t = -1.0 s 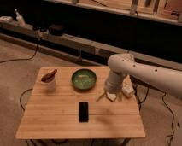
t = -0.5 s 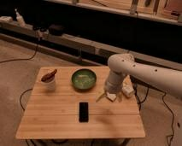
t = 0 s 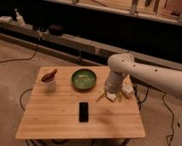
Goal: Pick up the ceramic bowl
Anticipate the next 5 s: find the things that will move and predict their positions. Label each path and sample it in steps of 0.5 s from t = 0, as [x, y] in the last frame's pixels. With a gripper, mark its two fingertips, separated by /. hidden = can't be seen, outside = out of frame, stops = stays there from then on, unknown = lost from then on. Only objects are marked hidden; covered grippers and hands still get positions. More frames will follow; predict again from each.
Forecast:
robot's right gripper: [118, 103]/[98, 103] [118, 103]/[98, 103] [118, 103]/[98, 103] [118, 103]/[98, 103] [118, 99]/[99, 99] [114, 86]/[97, 87] [113, 82]/[96, 83] [113, 81]/[97, 82] [113, 80]/[98, 80] [106, 79]/[93, 78] [101, 80]/[88, 79]

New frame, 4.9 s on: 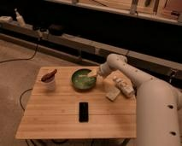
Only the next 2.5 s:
green ceramic bowl: [84, 79] [83, 79] [81, 80] [83, 81] [86, 76] [87, 72]
robot's right gripper: [103, 79]/[89, 78] [97, 81]/[88, 81] [94, 82]/[92, 82] [96, 83]/[95, 83] [98, 76]/[97, 76] [102, 73]/[101, 73]

